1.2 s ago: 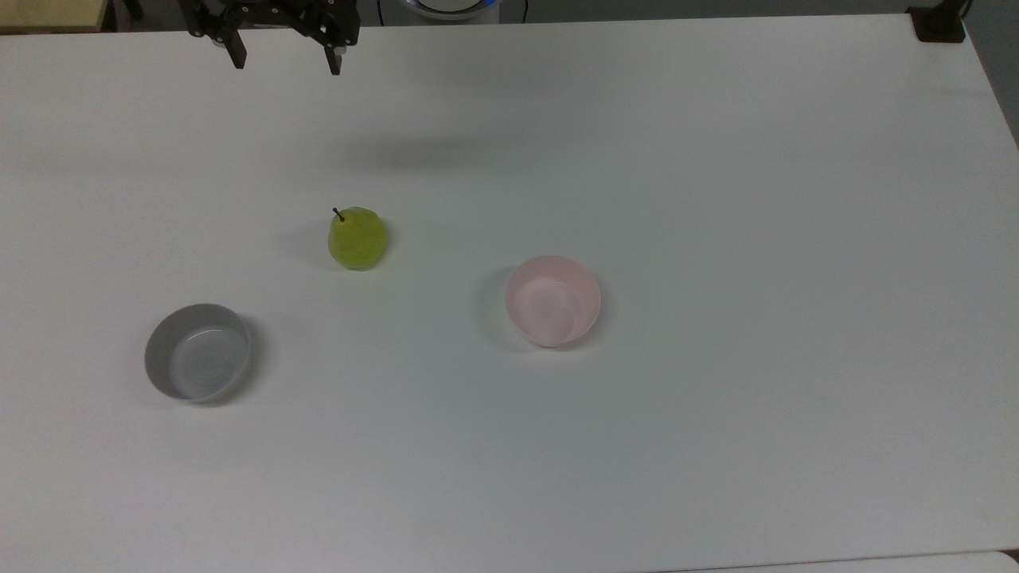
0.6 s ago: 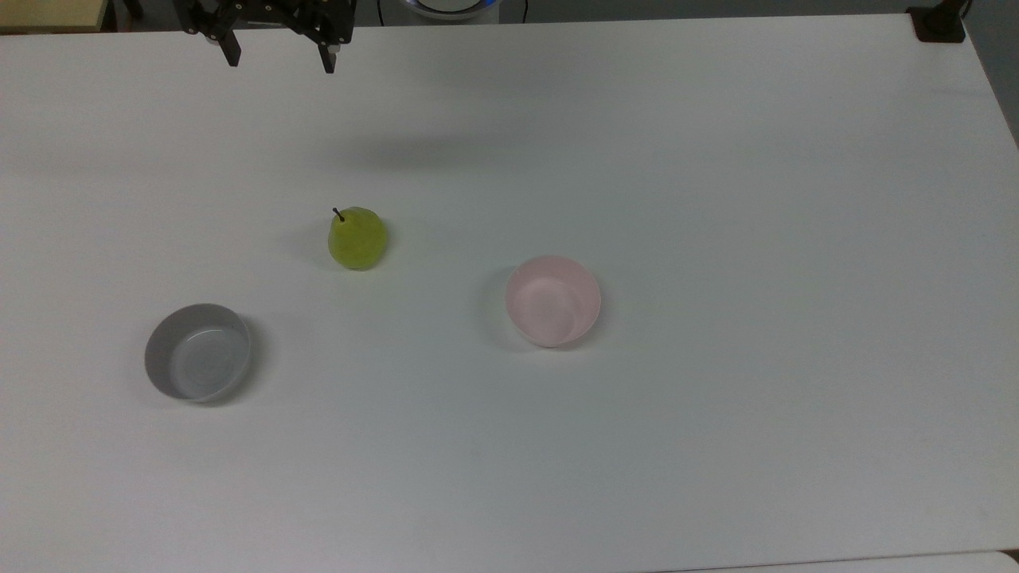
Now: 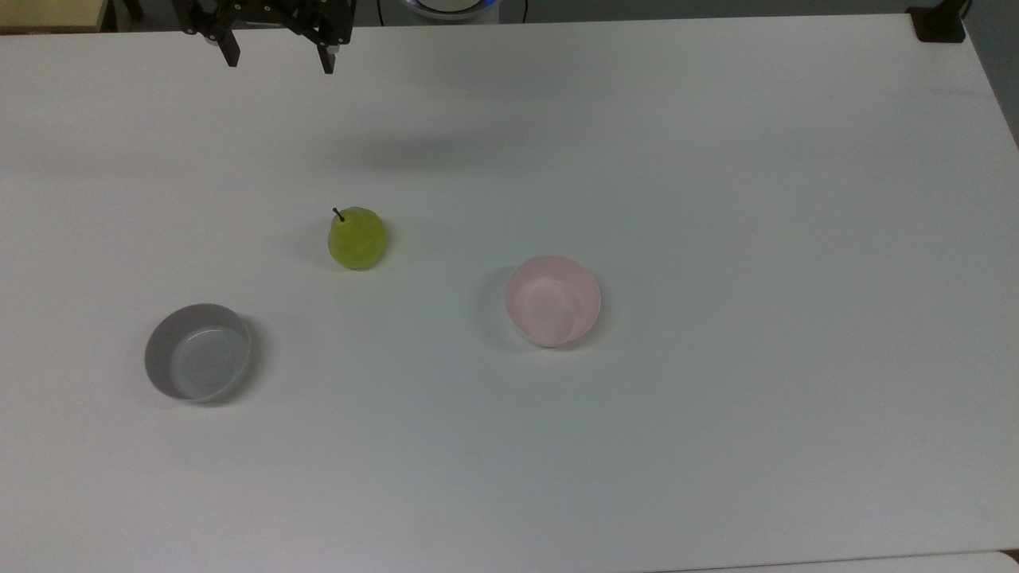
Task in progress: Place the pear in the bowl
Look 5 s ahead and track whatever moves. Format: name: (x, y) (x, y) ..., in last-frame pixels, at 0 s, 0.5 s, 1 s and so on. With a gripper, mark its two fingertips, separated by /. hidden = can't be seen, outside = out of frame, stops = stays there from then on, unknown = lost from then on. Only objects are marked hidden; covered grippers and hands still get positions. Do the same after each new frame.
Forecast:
green pear: (358, 239) (358, 239) (358, 239) (358, 239) (357, 238) (345, 224) (326, 186) (363, 168) (465, 213) (520, 261) (543, 293)
gripper: (238, 61)/(325, 68) (240, 94)/(327, 102) (282, 185)/(364, 185) (323, 232)/(395, 226) (318, 239)/(386, 228) (319, 238)/(373, 229) (286, 171)/(349, 166) (322, 162)/(387, 157) (444, 213)/(508, 213) (497, 264)/(557, 265) (516, 281)/(578, 280)

